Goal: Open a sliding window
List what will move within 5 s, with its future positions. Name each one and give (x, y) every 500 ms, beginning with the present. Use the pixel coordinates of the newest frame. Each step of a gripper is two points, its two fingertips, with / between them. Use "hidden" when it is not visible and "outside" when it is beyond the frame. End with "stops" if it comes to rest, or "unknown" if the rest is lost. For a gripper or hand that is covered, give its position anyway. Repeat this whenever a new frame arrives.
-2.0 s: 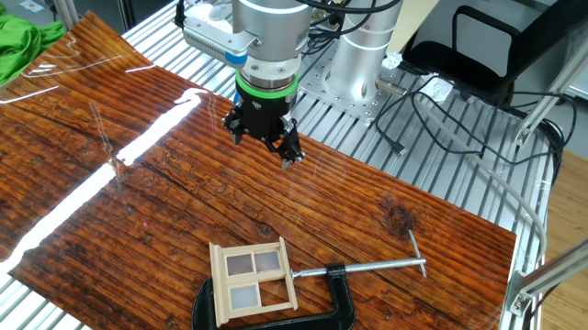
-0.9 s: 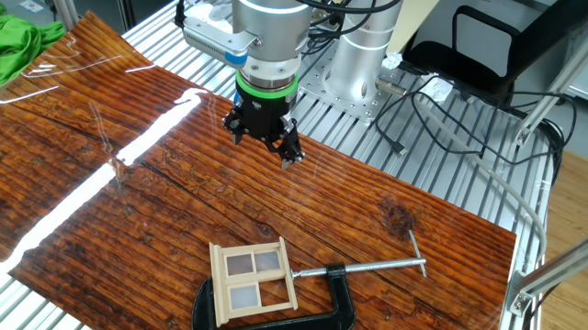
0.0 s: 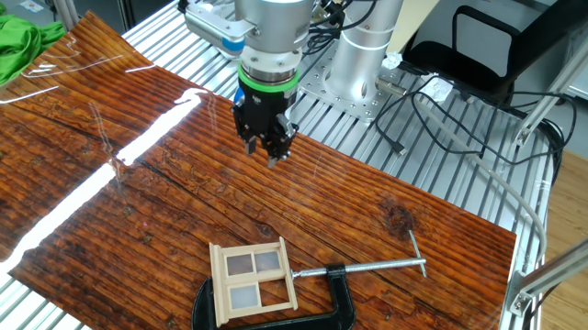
gripper: (275, 164)/(248, 147) (264, 161)/(258, 157) (261, 164)/(261, 164) (262, 176)/(262, 176) (265, 185)/(265, 185) (264, 196)/(264, 196) (265, 202)/(265, 202) (265, 213)/(265, 213) (262, 222)/(262, 222) stops

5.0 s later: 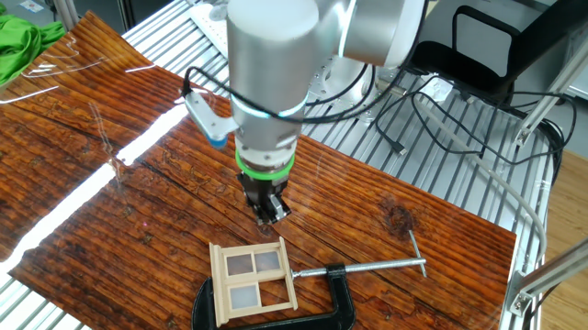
gripper: (262, 220)/(262, 220) (262, 221)/(262, 221) (262, 220)/(262, 220) (262, 221)/(262, 221) (258, 226)/(258, 226) (258, 242)/(258, 242) (252, 258)/(252, 258) (248, 265)/(248, 265) stops

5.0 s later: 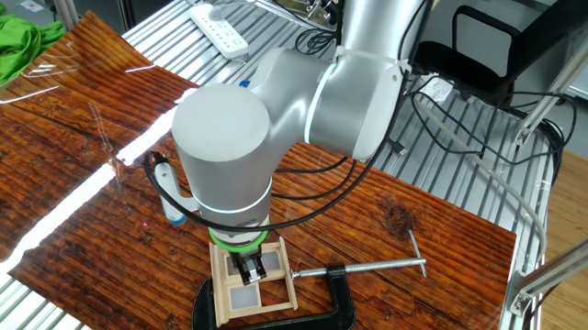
gripper: (248, 268)/(248, 268) (249, 268)/(249, 268) (251, 262)/(251, 262) (249, 263)/(249, 263) (249, 262)/(249, 262) (249, 261)/(249, 261) (250, 261)/(250, 261) (251, 260)/(251, 260) stops

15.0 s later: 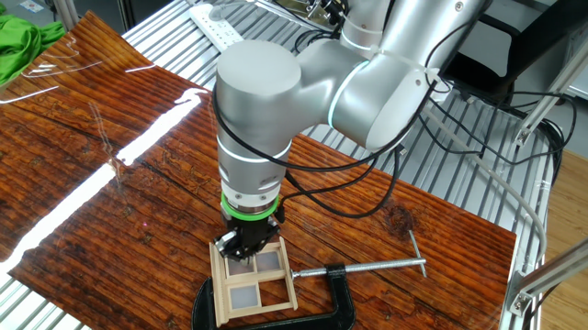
wooden sliding window sash: (240, 264) (240, 264) (240, 264) (240, 264) (240, 264) (240, 264) (240, 264) (241, 264) (245, 264) (249, 263) (254, 262)
gripper: (246, 260)/(246, 260) (246, 260)/(246, 260) (247, 259)/(247, 259) (247, 258)/(247, 258) (248, 257)/(248, 257) (248, 259)/(248, 259) (248, 259)/(248, 259) (252, 257)/(252, 257) (256, 256)/(256, 256) (259, 256)/(259, 256) (262, 254)/(262, 254)

